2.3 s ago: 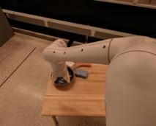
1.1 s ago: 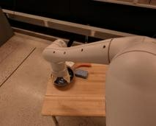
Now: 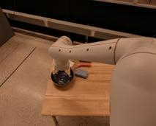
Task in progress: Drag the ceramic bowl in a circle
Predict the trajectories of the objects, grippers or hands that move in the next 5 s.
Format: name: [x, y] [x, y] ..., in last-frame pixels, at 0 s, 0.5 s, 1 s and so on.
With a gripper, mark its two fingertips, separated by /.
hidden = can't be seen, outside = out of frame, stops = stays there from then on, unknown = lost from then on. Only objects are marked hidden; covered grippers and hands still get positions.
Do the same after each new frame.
robot's right gripper: [54, 74]/[69, 74] [57, 73]/[71, 72] [57, 71]/[69, 67] [49, 69]/[62, 66] [46, 71]/[59, 70] [46, 74]/[58, 72] [46, 74]/[58, 73] [42, 77]/[54, 73] [43, 80]/[55, 75] stops

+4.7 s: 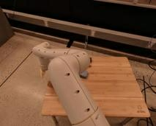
black ceramic bowl: hidden [62, 76] hidden [54, 72] [51, 73] [53, 78] [59, 81] [63, 77] hidden hidden hidden
robot's right gripper: [42, 79]/[54, 74] [47, 80]/[54, 77] [50, 78]/[51, 78] [43, 76]/[44, 76] [40, 80]/[41, 79] [41, 86]/[42, 85] [49, 85]/[50, 85] [53, 80]/[54, 79] [49, 77]/[49, 76] [39, 81]/[40, 80] [34, 88]/[35, 87]

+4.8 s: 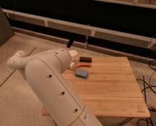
black ceramic bowl: hidden [46, 83] [56, 83] hidden hidden hidden [40, 79] [48, 79] [58, 78] [65, 76] [67, 73]
robot's right gripper: [35, 86]/[36, 85] [36, 90]/[37, 89] [45, 88]/[46, 87] [51, 81]/[52, 80] [49, 74]/[49, 74] [34, 77]/[35, 77] [28, 82]/[29, 81] [36, 84]/[37, 83] [47, 81]/[48, 81] [54, 77]/[55, 77] [55, 72]/[56, 72]

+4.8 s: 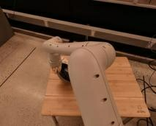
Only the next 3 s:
black ceramic bowl: [67, 73] hidden hidden [48, 77] [50, 83] [58, 83] [63, 80]
robot's right gripper: [56, 74]/[57, 73] [49, 72]/[50, 71] [41, 76]/[42, 75] [36, 84]/[37, 83] [38, 90]/[39, 89] [46, 87]/[47, 87] [54, 79]/[55, 79]

